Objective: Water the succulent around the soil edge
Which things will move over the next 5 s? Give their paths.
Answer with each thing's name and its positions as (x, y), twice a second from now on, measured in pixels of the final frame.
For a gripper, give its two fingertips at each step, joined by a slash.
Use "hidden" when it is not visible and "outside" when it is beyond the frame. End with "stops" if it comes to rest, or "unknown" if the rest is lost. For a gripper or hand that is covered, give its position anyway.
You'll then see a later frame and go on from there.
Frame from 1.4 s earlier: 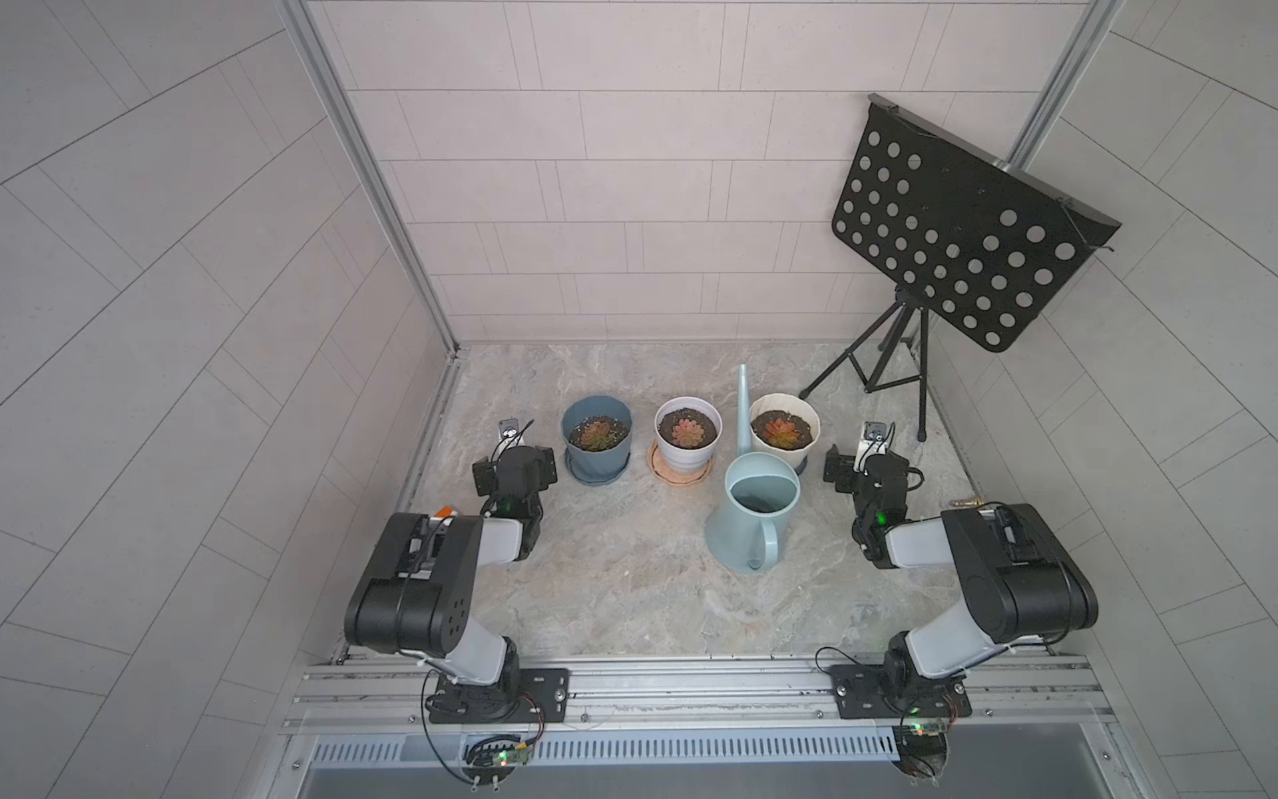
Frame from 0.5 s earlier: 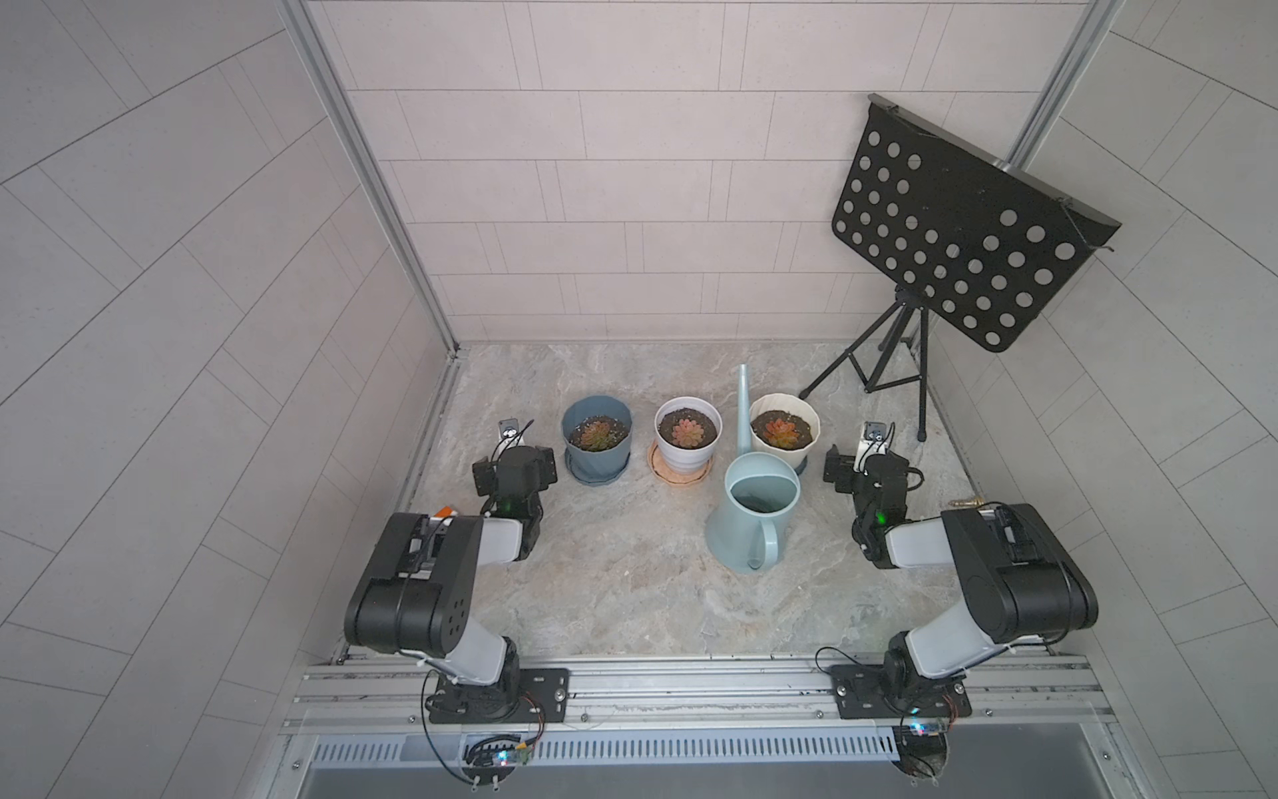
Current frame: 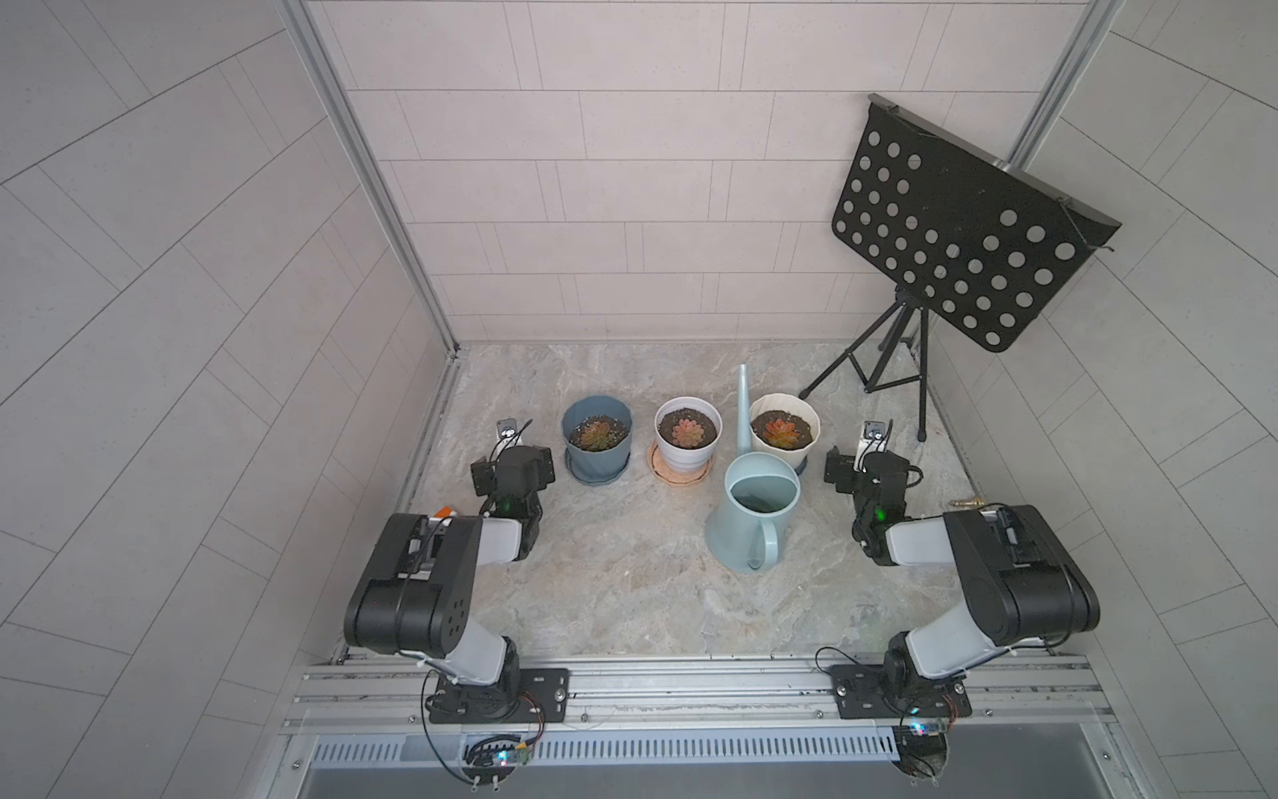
light blue watering can: (753, 505) (753, 505) (753, 505) (753, 505) (753, 505) (753, 505) (769, 505) (792, 478) (820, 375) (866, 372) (914, 413)
left gripper: (505, 445)/(531, 445) (513, 453)/(530, 462) (520, 460)/(530, 479) (525, 465)/(531, 487) (529, 469)/(535, 489) (533, 467)/(539, 487) (533, 466)/(539, 486) (534, 461)/(539, 482) (536, 451)/(540, 473) (541, 438)/(544, 463) (548, 433)/(551, 458)
right gripper: (833, 447)/(859, 449) (817, 487)/(855, 482) (801, 526)/(850, 514) (741, 569)/(803, 553) (747, 547)/(795, 545) (763, 543)/(777, 543) (790, 545)/(803, 542) (822, 520)/(833, 516) (850, 421)/(862, 415) (897, 405)/(908, 398) (937, 451)/(947, 443)

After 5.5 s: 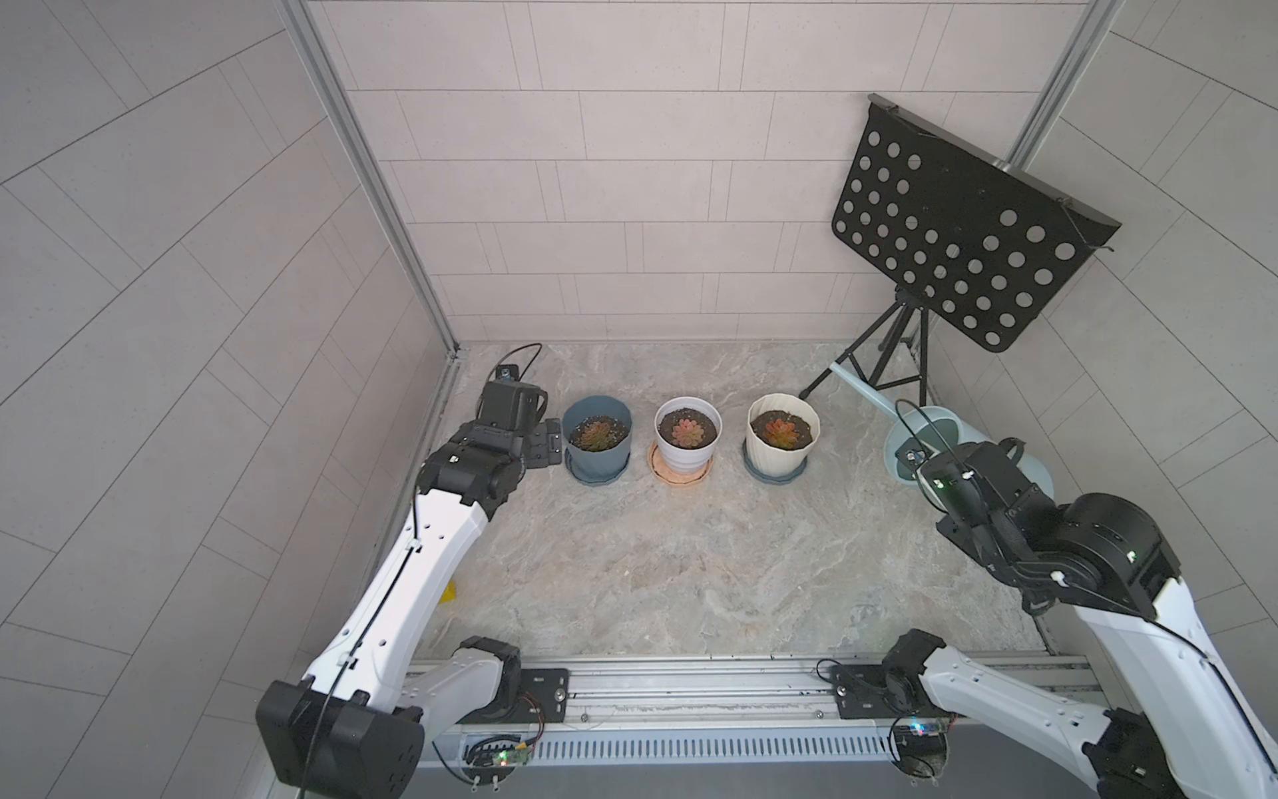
light blue watering can: (951, 451) (934, 471) (927, 473) (921, 471) (913, 465) (905, 459) (899, 454) (893, 449) (885, 447) (875, 445) (870, 447)
right gripper: (956, 491)/(966, 481) (937, 507)/(945, 497) (927, 509)/(934, 499) (921, 505)/(929, 495) (913, 497)/(921, 487) (905, 489)/(913, 479) (898, 484)/(906, 474) (891, 479)/(899, 469) (882, 477)/(890, 467) (871, 475)/(879, 465) (866, 479)/(874, 469)

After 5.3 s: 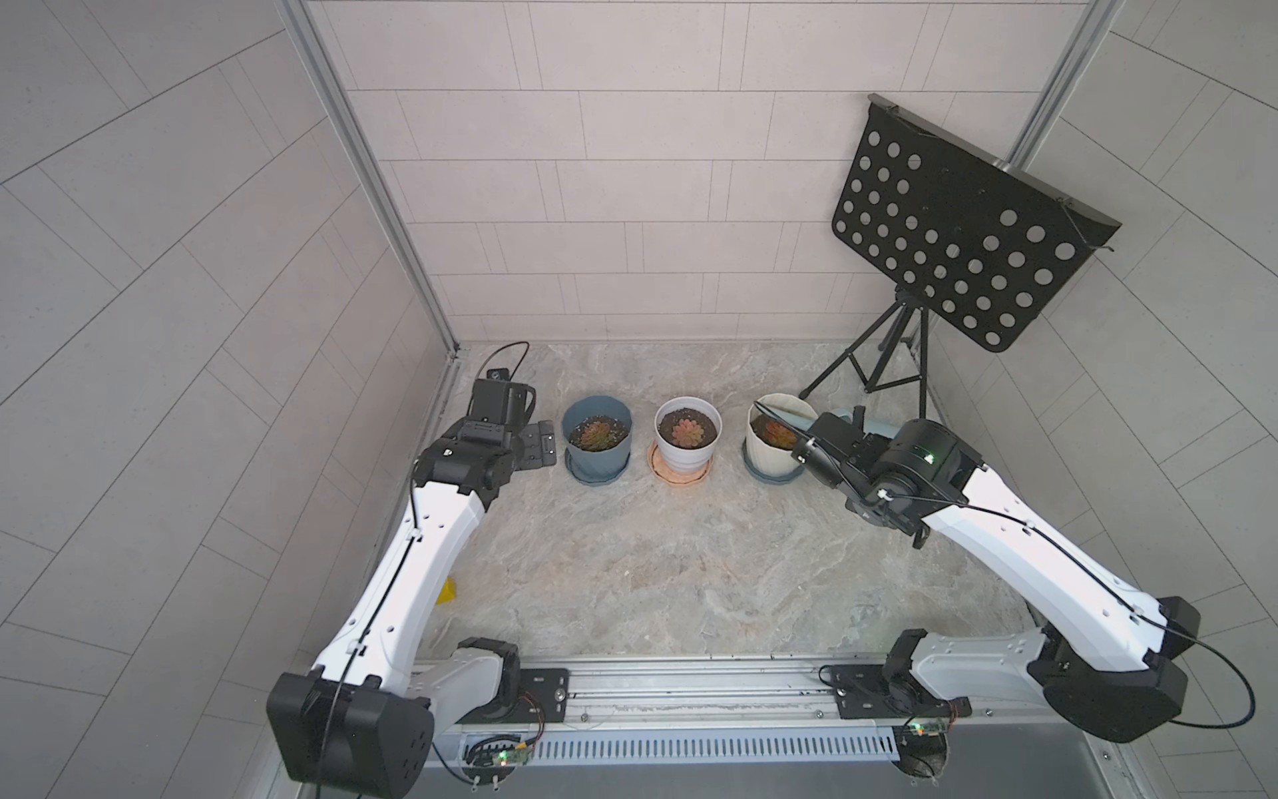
light blue watering can: (867, 447) (877, 453) (880, 457) (886, 461) (894, 466) (902, 471) (911, 477) (922, 487) (931, 496) (938, 499) (946, 501)
right gripper: (863, 481)/(871, 471) (875, 489)/(883, 479) (881, 496)/(889, 486) (889, 503)/(897, 493) (899, 511)/(907, 501) (909, 518)/(917, 508) (920, 525)/(928, 515) (934, 535)/(942, 525) (944, 544)/(953, 534) stops

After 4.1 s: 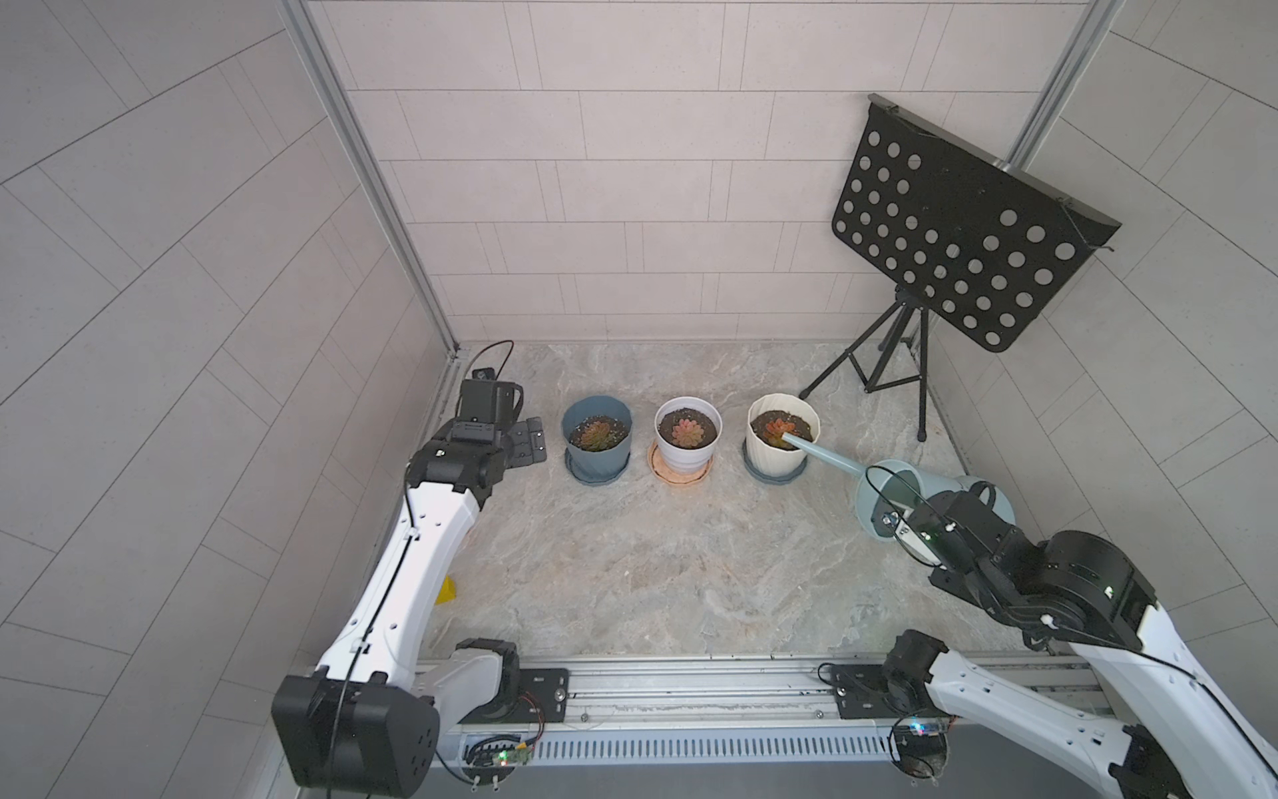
light blue watering can: (933, 497) (940, 499) (947, 501) (955, 503) (952, 493) (943, 485) (930, 477) (920, 470) (913, 464) (907, 457) (899, 451)
right gripper: (946, 545)/(955, 535) (950, 545)/(958, 535) (954, 544)/(962, 534) (958, 543)/(966, 533) (953, 532)/(961, 522) (943, 520)/(951, 510) (931, 509)/(939, 499) (922, 501)/(930, 491) (914, 494)/(922, 484) (907, 487)/(915, 477) (897, 481)/(905, 471)

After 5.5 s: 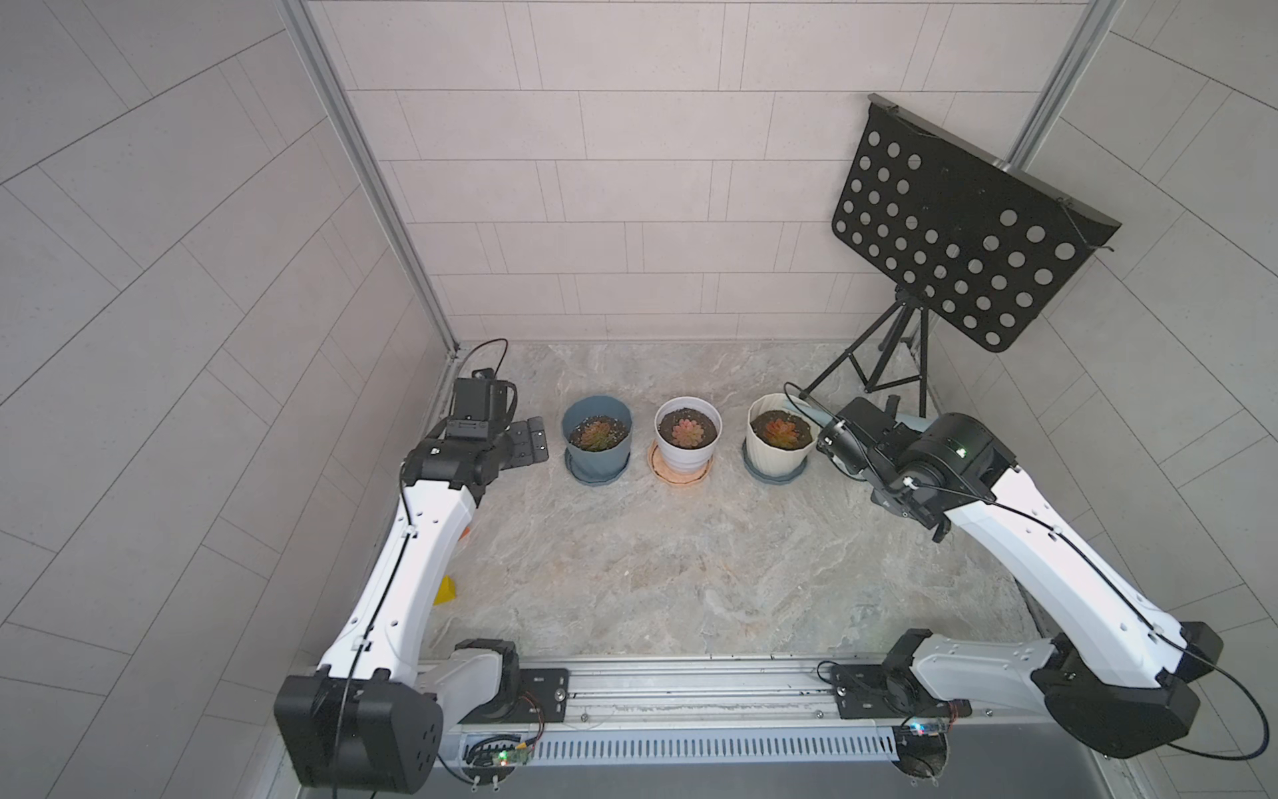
light blue watering can: (889, 447) (895, 448) (901, 449) (879, 444) (857, 438) (849, 433) (849, 445) (839, 445) (831, 442) (823, 439) (817, 435)
right gripper: (889, 477)/(897, 467) (896, 482)/(904, 472) (903, 487)/(911, 477) (885, 485)/(892, 474) (868, 482)/(874, 471) (855, 479)/(861, 467) (851, 489)/(857, 477) (837, 487)/(843, 475) (828, 482)/(834, 470) (819, 476)/(825, 464) (810, 469)/(816, 457)

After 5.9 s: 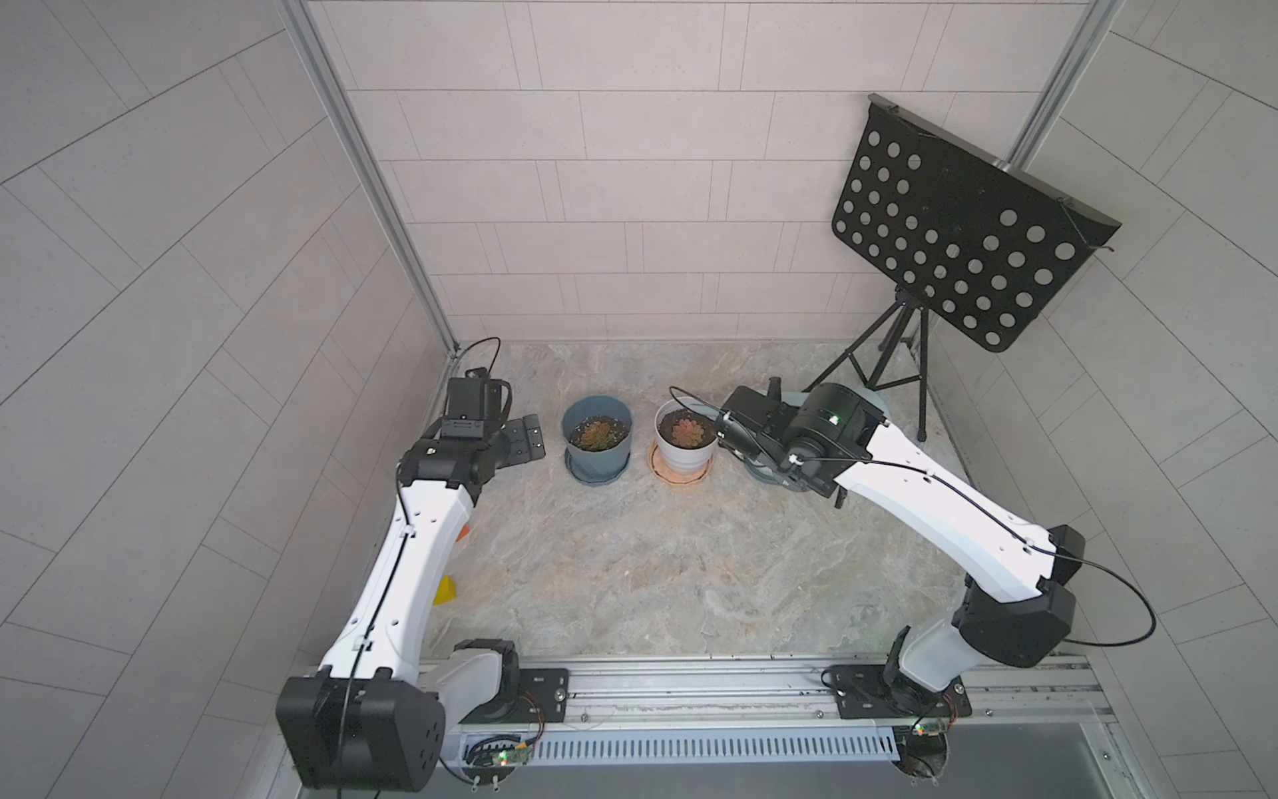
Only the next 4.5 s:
light blue watering can: (805, 429) (793, 427) (785, 428) (779, 430) (782, 435) (791, 440) (800, 444) (808, 449) (814, 454) (817, 457)
right gripper: (793, 455)/(799, 445) (781, 453)/(787, 443) (773, 455)/(779, 445) (768, 459)/(774, 449) (775, 469)/(781, 459) (789, 479)/(795, 469) (800, 487)/(806, 477) (809, 494)/(815, 484) (816, 500)/(822, 490) (819, 503)/(825, 493)

